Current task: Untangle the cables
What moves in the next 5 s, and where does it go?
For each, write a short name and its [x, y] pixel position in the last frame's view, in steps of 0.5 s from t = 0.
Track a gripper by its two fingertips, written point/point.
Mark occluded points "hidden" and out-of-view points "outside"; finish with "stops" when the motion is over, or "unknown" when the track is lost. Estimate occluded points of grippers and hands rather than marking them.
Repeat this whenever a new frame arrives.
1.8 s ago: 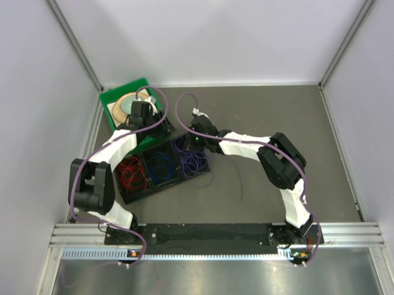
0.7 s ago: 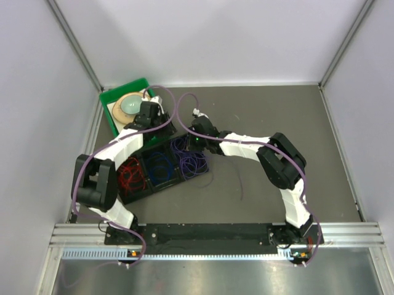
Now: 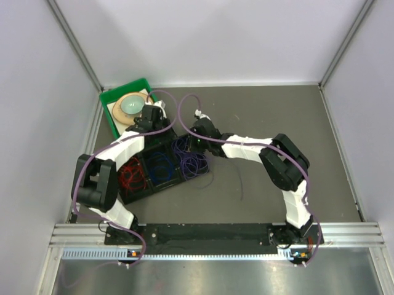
robot's left gripper: [177, 137]/[177, 137] [179, 141]/[179, 141] [179, 141]/[179, 141] [183, 144]/[183, 144] stops
robot's right gripper: [183, 149]/[184, 149] [180, 142]/[189, 142] [193, 136]/[212, 135] [222, 158]/[241, 156] [236, 160]/[253, 161] [248, 163]/[254, 164] [247, 162]/[247, 162] [223, 149]/[236, 148] [239, 162]/[248, 160] [251, 173]/[261, 178] [242, 186]/[247, 189]

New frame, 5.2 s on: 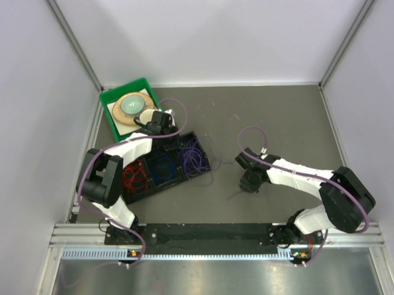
purple cable: [200, 161] [200, 161] [200, 161] [200, 161] [200, 161] [198, 159] [195, 158] [194, 158] [193, 159] [193, 157] [195, 155]
robot's left gripper: [184, 147]/[184, 147] [184, 147]/[184, 147] [184, 147]/[184, 147] [184, 147]/[184, 147] [184, 146]/[184, 146] [177, 144]/[186, 141] [153, 126]/[165, 120] [144, 131]/[154, 123] [149, 132]/[159, 124] stops
robot's right gripper: [243, 188]/[245, 189] [250, 186]/[250, 186] [235, 187]/[247, 195] [233, 190]/[236, 193] [240, 188]/[240, 188] [226, 150]/[226, 150] [186, 147]/[186, 147] [185, 159]/[185, 159] [180, 148]/[188, 147] [189, 154]/[203, 151] [193, 189]/[207, 177]

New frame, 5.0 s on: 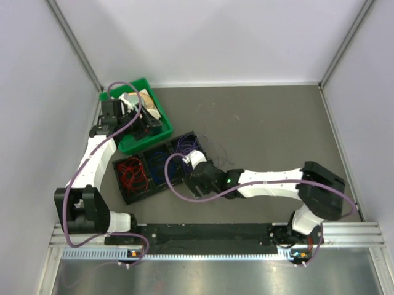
robot's right gripper: [193, 189]/[206, 177] [196, 175]/[196, 175] [186, 134]/[186, 134] [181, 148]/[181, 148] [183, 155]/[184, 155] [181, 145]/[185, 144] [181, 144]/[197, 141] [206, 151]/[225, 150] [215, 154]/[235, 154] [214, 149]/[226, 148] [212, 150]/[223, 149]

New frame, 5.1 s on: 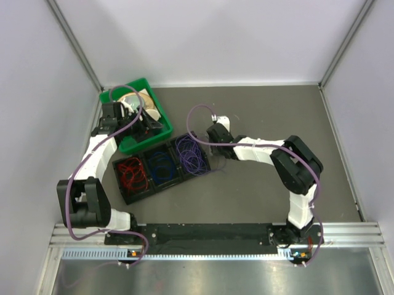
robot's left gripper: [153, 134]/[162, 126] [153, 134]/[162, 126] [160, 144]/[169, 136] stops
robot's right gripper: [214, 150]/[222, 149] [217, 145]/[217, 145] [203, 134]/[203, 134] [191, 137]/[191, 137] [206, 142]/[206, 142] [192, 139]/[192, 139] [197, 146]/[197, 146] [182, 131]/[182, 131] [189, 146]/[189, 146] [183, 144]/[191, 145] [180, 131]/[195, 133]

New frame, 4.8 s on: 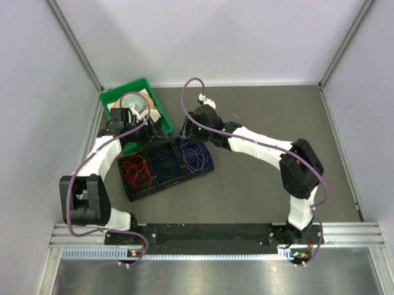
robot's left gripper: [158, 144]/[167, 137] [158, 144]/[167, 137] [167, 138]/[178, 131] [176, 135]/[186, 129] [183, 134]/[183, 134] [178, 132]/[189, 128] [179, 140]/[190, 137] [184, 140]/[184, 140] [190, 146]/[190, 146] [186, 155]/[186, 155] [185, 154]/[185, 154]
robot's right gripper: [181, 134]/[192, 135] [183, 136]/[201, 137] [184, 141]/[200, 143] [188, 142]/[206, 144] [199, 142]/[217, 144] [204, 142]/[223, 145] [207, 148]/[226, 150] [208, 146]/[227, 149] [217, 160]/[235, 163] [215, 176]/[228, 175] [221, 176]/[221, 176]

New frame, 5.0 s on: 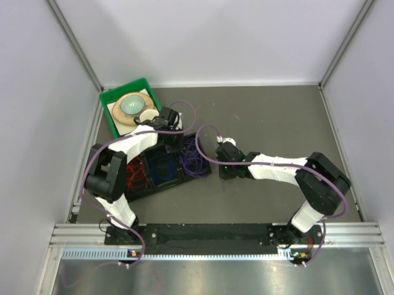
robot's right gripper: [221, 175]/[221, 175] [207, 146]/[207, 146] [195, 153]/[196, 153] [193, 146]/[202, 146] [216, 147]/[226, 149] [210, 149]/[217, 151] [214, 142]/[214, 142] [219, 150]/[219, 150] [205, 149]/[205, 149] [188, 134]/[188, 134] [190, 142]/[190, 142]

